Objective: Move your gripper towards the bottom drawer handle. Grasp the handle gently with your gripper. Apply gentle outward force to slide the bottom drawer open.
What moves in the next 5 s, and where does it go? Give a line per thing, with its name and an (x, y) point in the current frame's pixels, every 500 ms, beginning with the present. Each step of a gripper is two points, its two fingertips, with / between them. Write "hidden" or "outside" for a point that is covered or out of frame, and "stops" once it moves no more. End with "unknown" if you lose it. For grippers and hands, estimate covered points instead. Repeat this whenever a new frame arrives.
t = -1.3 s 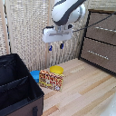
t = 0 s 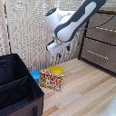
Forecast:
brown fabric drawer: (101, 55) (101, 55) (101, 55) (101, 55) (101, 55) (101, 55) (101, 55) (101, 55) (101, 55) (100, 56) (98, 58)
gripper: (69, 50)/(61, 56) (72, 49)/(65, 56) (75, 49)/(69, 58) (79, 50)/(74, 58) (85, 51)/(81, 59) (91, 52)/(88, 60) (99, 52)/(95, 60) (103, 51)/(98, 59) (102, 54)/(99, 60) (101, 55)/(100, 56) (95, 58)/(94, 59)

